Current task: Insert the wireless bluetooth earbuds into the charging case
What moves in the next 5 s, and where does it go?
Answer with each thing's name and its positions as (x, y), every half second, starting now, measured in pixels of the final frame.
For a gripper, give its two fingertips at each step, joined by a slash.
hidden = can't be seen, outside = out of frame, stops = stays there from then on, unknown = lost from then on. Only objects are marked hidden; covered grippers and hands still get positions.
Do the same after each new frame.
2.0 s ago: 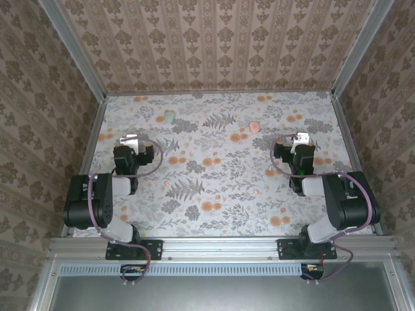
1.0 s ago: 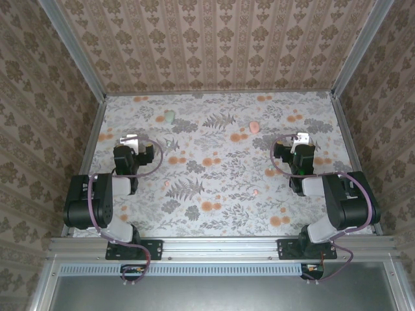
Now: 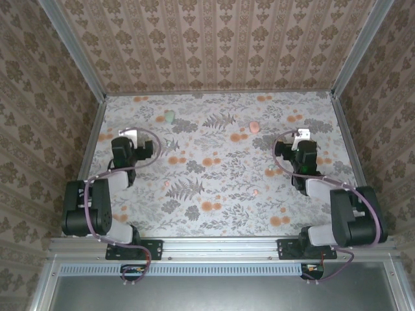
mint green charging case: (169, 117) (169, 117) (169, 117) hidden hidden hidden hidden hidden hidden (216, 172) hidden
robot's left gripper: (124, 142)/(147, 141) (139, 107)/(159, 105) (160, 115)/(176, 110) (163, 115)/(176, 109) (167, 119)/(179, 114) (170, 122)/(179, 118) (177, 129)/(184, 127) (205, 144)/(211, 146) (209, 166)/(217, 175) (204, 161)/(213, 173) (214, 161)/(218, 176)
robot's right gripper: (280, 140)/(303, 141) (271, 131)/(293, 135) (250, 140)/(271, 142) (248, 141)/(269, 143) (248, 141)/(269, 143) (252, 143)/(273, 145) (254, 145)/(275, 148) (253, 148)/(274, 152) (245, 155)/(264, 159) (236, 161)/(255, 164) (240, 164)/(259, 169)

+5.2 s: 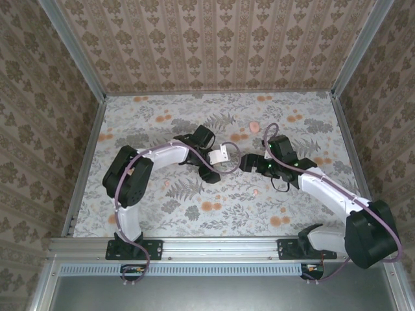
robot's left gripper: (215, 165)/(219, 179) (218, 173)/(220, 185) (217, 173)/(219, 180) (220, 165)/(222, 172) (219, 161)/(222, 168) (225, 160)/(227, 167) stops
robot's right gripper: (242, 164)/(261, 168) (243, 163)/(262, 167) (242, 162)/(260, 167) (230, 161)/(245, 169) (225, 156)/(238, 165) (222, 161)/(231, 167) (223, 160)/(232, 167) (219, 161)/(226, 166) (223, 164)/(225, 165) (222, 162)/(232, 168) (225, 157)/(234, 163)

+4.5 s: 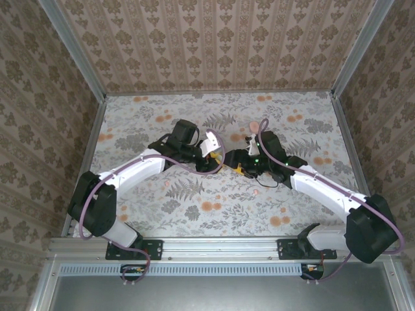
mint green charging case: hidden hidden hidden hidden (221, 154) (218, 150) (216, 147) (218, 147) (219, 147) (218, 145) (214, 144)
robot's left gripper: (222, 158)/(224, 167) (224, 160)/(226, 168) (226, 160)/(228, 169) (227, 158)/(229, 169) (199, 139)/(208, 155) (212, 146)/(216, 163) (217, 146)/(220, 158) (217, 145)/(219, 155) (216, 141)/(220, 155) (218, 144)/(220, 153) (213, 144)/(215, 151)
robot's right gripper: (222, 162)/(232, 168) (225, 157)/(233, 163) (220, 157)/(231, 164) (221, 161)/(224, 163) (221, 152)/(223, 154) (216, 143)/(218, 146) (218, 143)/(219, 145) (219, 142)/(219, 145) (220, 142)/(221, 145) (219, 141)/(220, 144) (221, 141)/(225, 150)

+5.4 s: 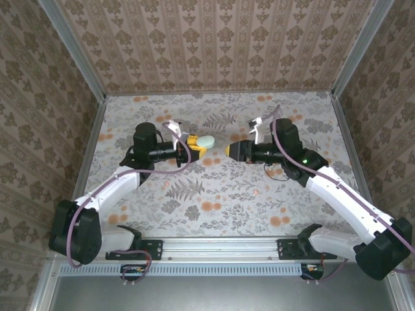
mint green charging case: (206, 142) (206, 145) (208, 146) (209, 146) (209, 146) (212, 151) (211, 151) (206, 147) (197, 143) (183, 144) (171, 147)
robot's left gripper: (204, 143)/(206, 149) (203, 148)/(205, 153) (206, 149)/(208, 155) (208, 149)/(210, 155) (207, 149)/(210, 155) (211, 157)/(212, 162) (208, 155)/(210, 161) (206, 153)/(208, 159) (197, 148)/(200, 153) (176, 147)/(181, 151) (168, 152)/(174, 155)
robot's right gripper: (225, 151)/(231, 151) (212, 155)/(216, 154) (212, 154)/(216, 153) (214, 152)/(218, 152) (214, 151)/(218, 151) (214, 143)/(218, 144) (219, 143)/(223, 144) (220, 145)/(224, 146) (260, 159)/(265, 161) (221, 155)/(225, 155) (188, 139)/(193, 140)

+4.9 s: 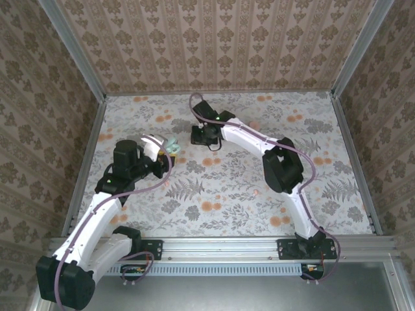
mint green charging case: (172, 147) (169, 148) (167, 149) (166, 150) (165, 154) (165, 155) (178, 155) (197, 160) (201, 155) (205, 153) (211, 151)
robot's left gripper: (169, 152)/(174, 155) (166, 153)/(172, 157) (163, 154)/(169, 157) (163, 156)/(169, 159) (162, 160)/(168, 163) (162, 161)/(168, 163) (175, 159)/(180, 163) (194, 164)/(198, 169) (199, 158)/(202, 164) (202, 157)/(205, 162) (208, 153)/(212, 159)
robot's right gripper: (195, 142)/(199, 142) (172, 139)/(178, 139) (165, 137)/(172, 138) (162, 144)/(167, 145) (170, 153)/(172, 153) (191, 154)/(192, 154) (214, 152)/(215, 152) (229, 150)/(230, 150) (226, 156)/(227, 156) (220, 157)/(220, 157) (218, 154)/(218, 154)

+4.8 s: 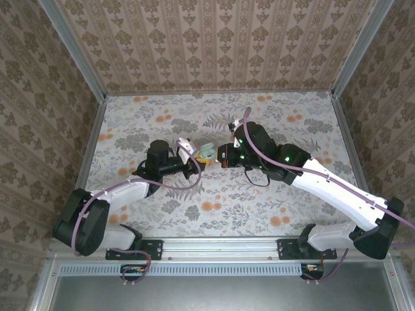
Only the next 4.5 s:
robot's left gripper: (205, 155)/(208, 160) (213, 152)/(216, 158) (215, 153)/(218, 159) (216, 153)/(219, 159) (215, 153)/(218, 159) (215, 153)/(218, 159) (215, 153)/(218, 159) (214, 153)/(217, 160) stops
robot's right gripper: (219, 153)/(219, 153) (215, 155)/(216, 155) (214, 150)/(215, 150) (216, 148)/(217, 148) (215, 149)/(216, 149) (213, 149)/(216, 149) (211, 149)/(218, 149) (215, 147)/(220, 148) (213, 153)/(218, 153) (212, 154)/(217, 155)

